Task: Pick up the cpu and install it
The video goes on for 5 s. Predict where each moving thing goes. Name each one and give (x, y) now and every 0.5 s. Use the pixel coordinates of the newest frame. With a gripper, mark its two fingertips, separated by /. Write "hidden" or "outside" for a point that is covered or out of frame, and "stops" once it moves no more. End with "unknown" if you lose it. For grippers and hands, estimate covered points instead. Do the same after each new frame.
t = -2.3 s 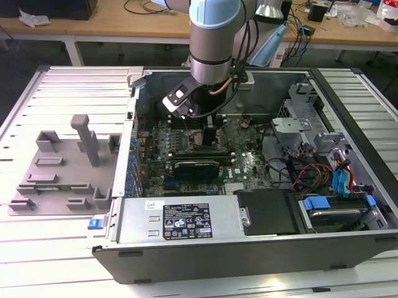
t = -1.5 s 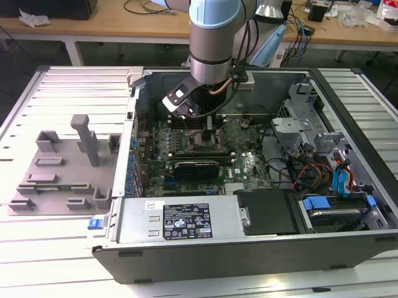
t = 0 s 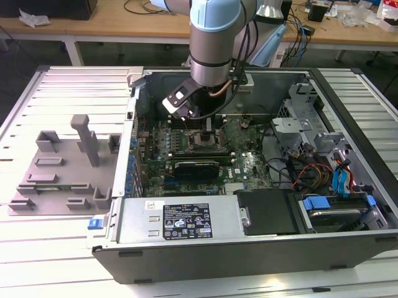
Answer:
gripper: (205, 139)/(205, 139) (205, 140)/(205, 140) (205, 140)/(205, 140) (205, 137)/(205, 137) (206, 130)/(206, 129) (206, 128)/(206, 128) (206, 128)/(206, 128) (206, 128)/(206, 128) (206, 126)/(206, 126) (207, 122)/(207, 122) (207, 122)/(207, 122)

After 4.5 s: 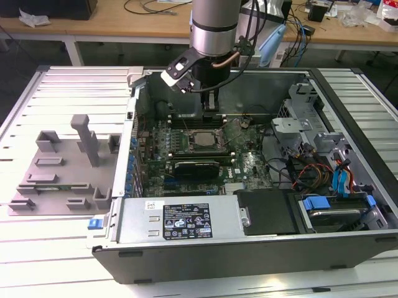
gripper: (207, 122)/(207, 122) (207, 122)/(207, 122) (208, 122)/(208, 122) (211, 122)/(211, 122) (221, 122)/(221, 122) (223, 122)/(223, 122) (226, 122)/(226, 122) (230, 122)/(230, 122) (235, 122)/(235, 122) (246, 121)/(246, 121) (247, 122)/(247, 122)

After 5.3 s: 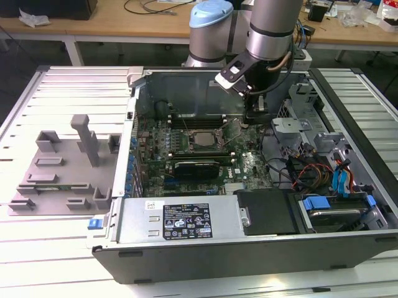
metal CPU socket retention frame: (231, 132) (231, 132) (231, 132) (231, 132) (230, 131) (229, 131) (229, 130) (227, 129) (224, 128) (222, 127) (220, 127)
gripper: (247, 123)/(247, 123) (246, 127)/(246, 127) (245, 130)/(245, 129) (245, 130)/(245, 129) (244, 130)/(243, 129) (242, 130)/(242, 129) (241, 129)/(241, 129) (239, 129)/(239, 129) (235, 128)/(235, 128) (230, 128)/(230, 127) (226, 127)/(226, 127)

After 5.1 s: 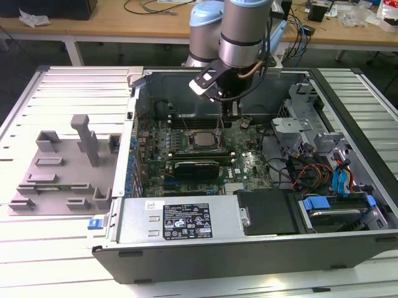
metal CPU socket retention frame: (220, 127) (210, 134) (205, 138) stops
gripper: (226, 127)/(226, 127) (223, 127)/(223, 126) (221, 126)/(221, 126) (219, 127)/(219, 126) (216, 127)/(216, 127) (213, 129)/(213, 129) (211, 130)/(211, 130) stops

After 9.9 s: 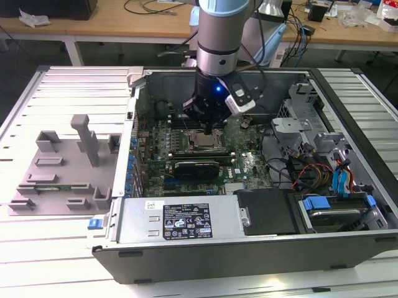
gripper: (208, 133)/(207, 133) (204, 135)/(204, 135) (201, 136)/(200, 136) (197, 137)/(197, 137) (195, 138)/(195, 138) (194, 139)/(194, 139) stops

